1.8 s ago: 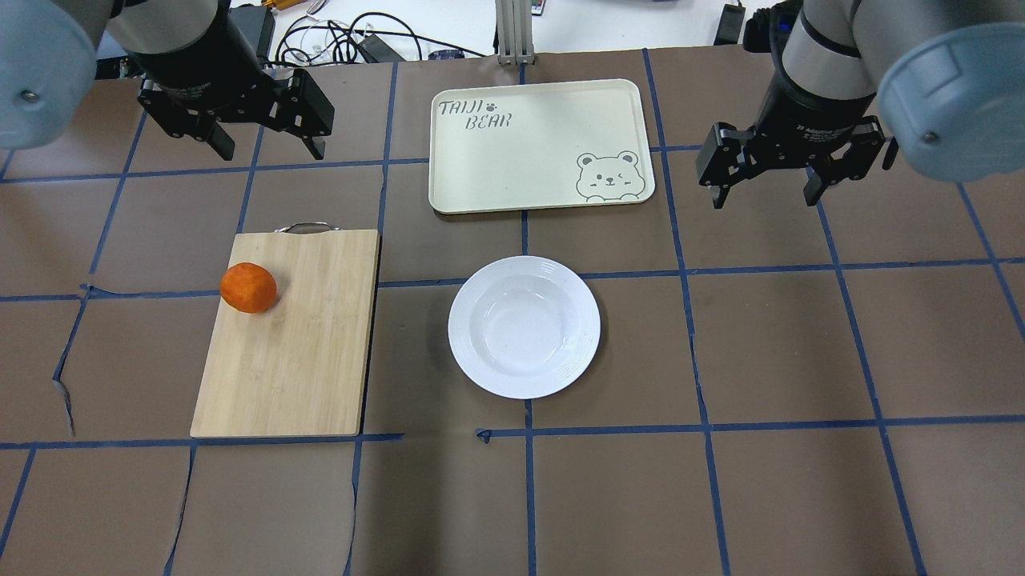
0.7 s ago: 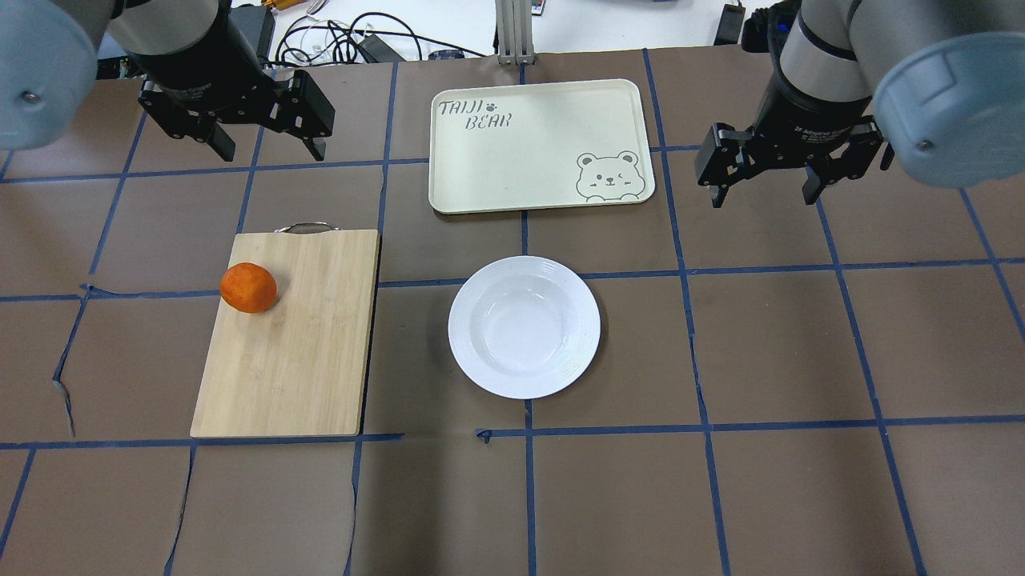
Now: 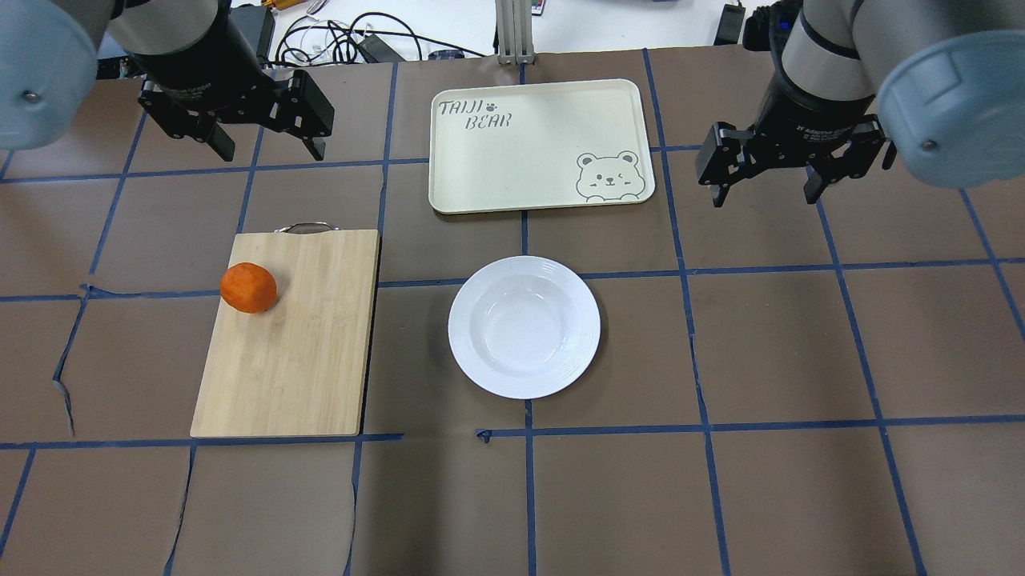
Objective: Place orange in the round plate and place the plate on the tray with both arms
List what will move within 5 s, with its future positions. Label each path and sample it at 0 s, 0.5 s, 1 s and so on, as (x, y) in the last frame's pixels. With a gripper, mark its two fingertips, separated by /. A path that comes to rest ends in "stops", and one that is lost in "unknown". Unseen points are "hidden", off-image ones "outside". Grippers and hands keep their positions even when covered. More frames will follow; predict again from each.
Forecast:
orange: (248, 288) (248, 288) (248, 288) (248, 288) (248, 288) (247, 288) (283, 290) (359, 294) (436, 298) (502, 325) (505, 328)
robot's left gripper: (233, 155)/(316, 154) (231, 155)/(314, 155) (215, 180)/(294, 187) (223, 227)/(281, 255) (225, 242)/(272, 272) (224, 274)/(269, 299) (243, 274)/(278, 289) (304, 265)/(343, 275) (415, 299)/(460, 304) (489, 332)/(534, 332) (461, 286)/(523, 280)

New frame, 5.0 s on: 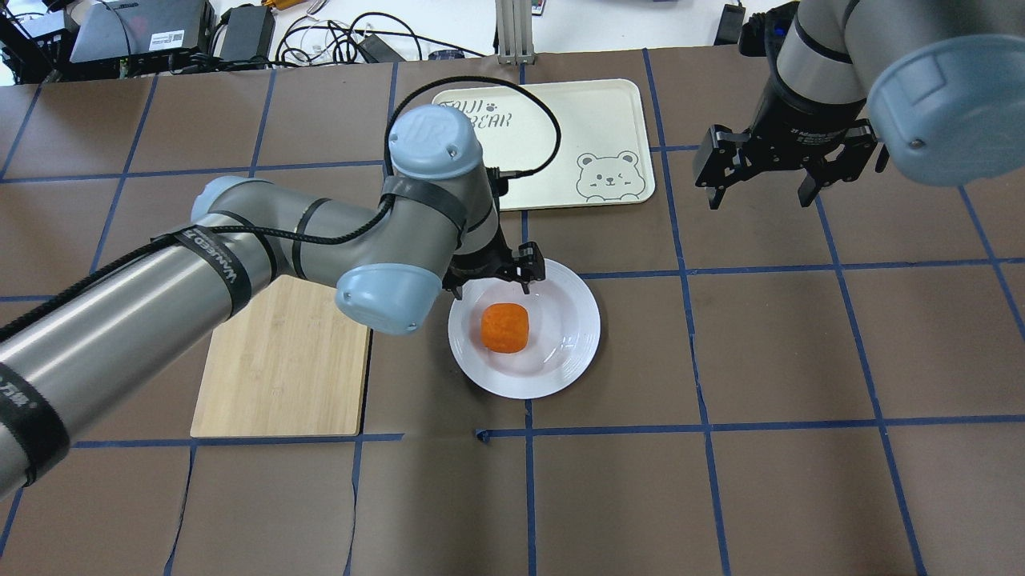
robot's left gripper: (464, 289)/(525, 283) (383, 231)/(452, 215) (317, 183)/(397, 165) (272, 163)/(356, 148) (254, 156)/(338, 140) stops
robot's right gripper: (716, 202)/(798, 200) (715, 204)/(797, 202) (707, 204)/(785, 202) (693, 205)/(765, 203) (676, 260)/(743, 261) (628, 292)/(688, 300) (587, 275)/(640, 285) (574, 290)/(616, 296) (555, 298)/(595, 304) (552, 306)/(592, 313) (558, 312)/(578, 317)

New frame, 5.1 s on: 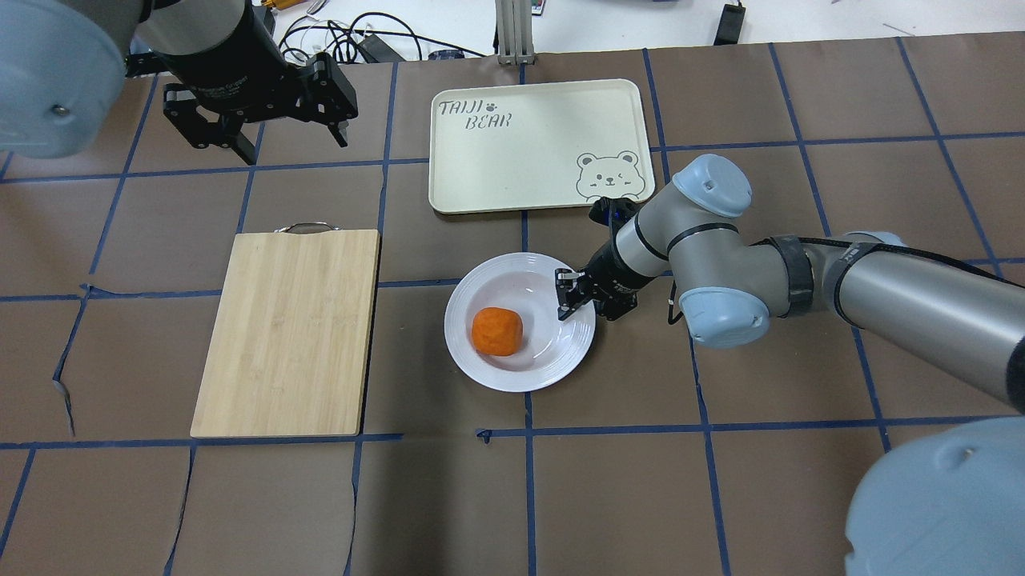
orange: (497, 331) (500, 286) (493, 254) (489, 195) (487, 151) (494, 141) (501, 143) stops
white round plate: (519, 322) (519, 305) (517, 252) (515, 191) (513, 146) (518, 138) (526, 141) stops
robot's right gripper: (561, 314)/(573, 317) (564, 305)/(568, 307) (561, 246)/(564, 247) (557, 178)/(560, 179) (556, 140)/(559, 141) (558, 142)/(560, 143) (571, 144)/(573, 146) (568, 148)/(571, 149) (568, 124)/(593, 135) (588, 100)/(636, 120) (647, 120)/(712, 135)

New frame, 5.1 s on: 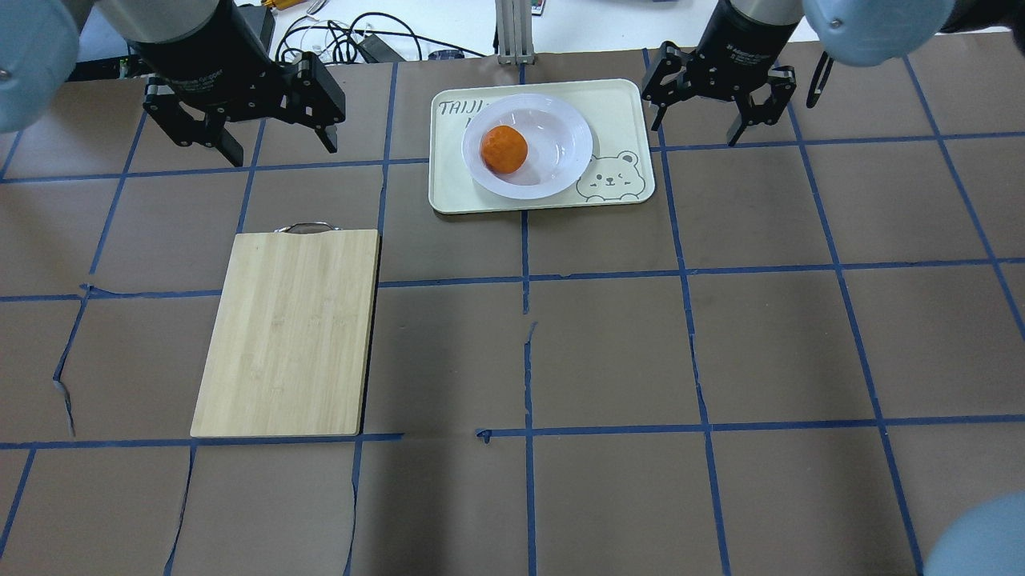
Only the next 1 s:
robot's right gripper: (657, 127)/(726, 141) (694, 146)/(775, 159) (708, 146)/(794, 159)

